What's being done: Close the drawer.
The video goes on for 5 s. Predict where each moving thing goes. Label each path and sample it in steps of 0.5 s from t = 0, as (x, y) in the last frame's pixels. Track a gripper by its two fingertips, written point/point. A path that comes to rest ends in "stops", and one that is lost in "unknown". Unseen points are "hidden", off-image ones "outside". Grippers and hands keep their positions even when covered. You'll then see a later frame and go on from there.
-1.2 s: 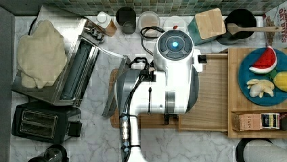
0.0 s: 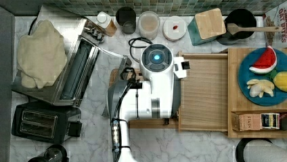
wooden drawer with black handle: (202, 92) (202, 92) (202, 92) (202, 92) (202, 92) (208, 92) (214, 92) (223, 92) (242, 92) (250, 92) (250, 92)
robot gripper: (152, 76)/(152, 80) (141, 82)/(142, 85) (141, 85)/(143, 89) (149, 87)/(150, 90) (157, 89)/(158, 92) (165, 90)/(167, 92) (173, 90)/(175, 93) (184, 90)/(186, 93) (203, 90)/(205, 93) (211, 90)/(213, 93) (211, 90)/(213, 93)

